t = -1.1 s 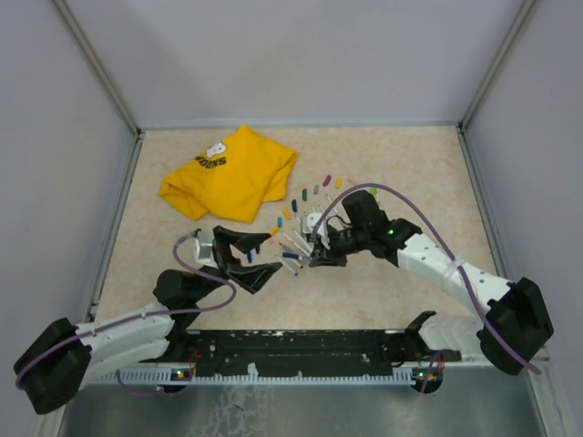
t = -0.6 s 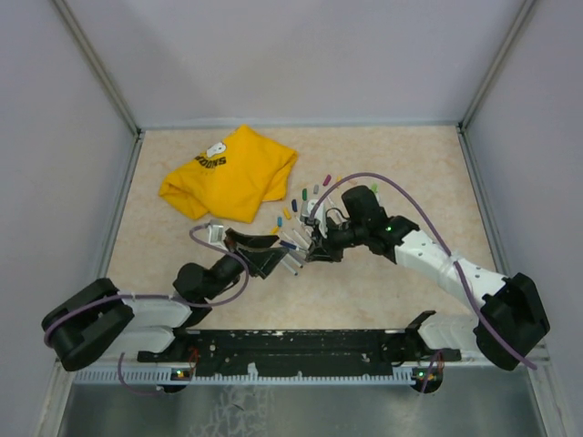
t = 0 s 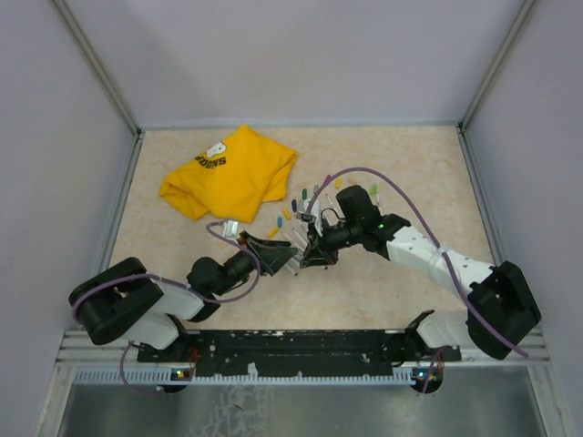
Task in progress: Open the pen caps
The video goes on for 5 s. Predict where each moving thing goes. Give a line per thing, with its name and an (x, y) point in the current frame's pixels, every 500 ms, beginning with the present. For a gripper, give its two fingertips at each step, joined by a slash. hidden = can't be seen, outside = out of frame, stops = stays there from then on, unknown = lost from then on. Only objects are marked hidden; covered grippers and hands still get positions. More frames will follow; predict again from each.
white pen body: (309, 258) (307, 259) (304, 261) (293, 267) (288, 272) stops
robot's left gripper: (291, 243)/(297, 248) (293, 244)/(294, 245) (267, 229)/(268, 230) (241, 218)/(243, 218) (233, 261)/(236, 260) (235, 262)/(238, 261) (234, 264)/(240, 261) (233, 259)/(241, 254) (232, 234)/(253, 231) (238, 174)/(263, 181) (221, 133)/(251, 147)
robot's right gripper: (300, 262)/(301, 261) (297, 264)/(297, 263) (296, 266)/(296, 265) (289, 268)/(289, 266) (282, 275)/(283, 274) (283, 272)/(285, 270) (281, 271)/(285, 267) (281, 269)/(285, 264) (295, 253)/(303, 232) (333, 203)/(351, 176) (356, 151)/(386, 131)

